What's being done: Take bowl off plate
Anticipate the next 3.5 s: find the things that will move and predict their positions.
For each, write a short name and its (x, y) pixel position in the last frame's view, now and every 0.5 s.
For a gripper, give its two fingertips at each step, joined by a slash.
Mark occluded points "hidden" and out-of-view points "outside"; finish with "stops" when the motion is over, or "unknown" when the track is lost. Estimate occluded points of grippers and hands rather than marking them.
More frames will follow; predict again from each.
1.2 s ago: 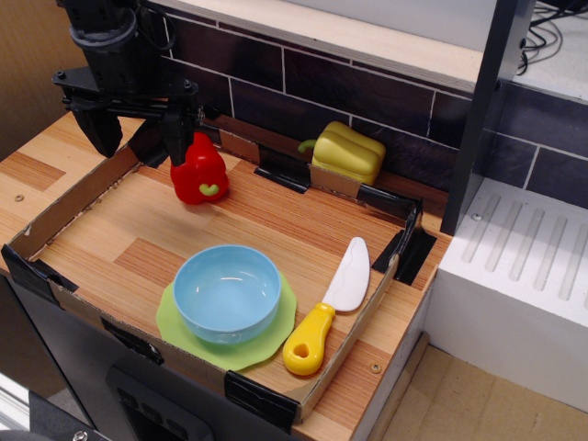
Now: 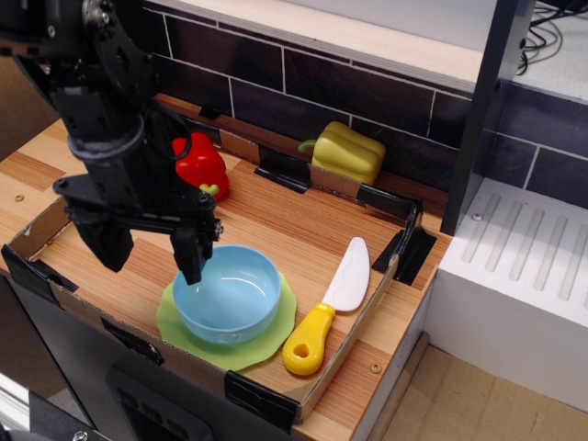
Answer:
light blue bowl: (227, 294) (228, 294) (231, 294) (235, 272) (256, 208) (285, 198) (287, 205) (286, 209)
black robot gripper: (116, 269)/(193, 281) (140, 296)/(211, 303) (168, 303)/(200, 306) (175, 280)/(190, 280) (198, 223)/(214, 220) (233, 216)/(249, 211) (229, 222)/(269, 213) (204, 202)/(278, 184)

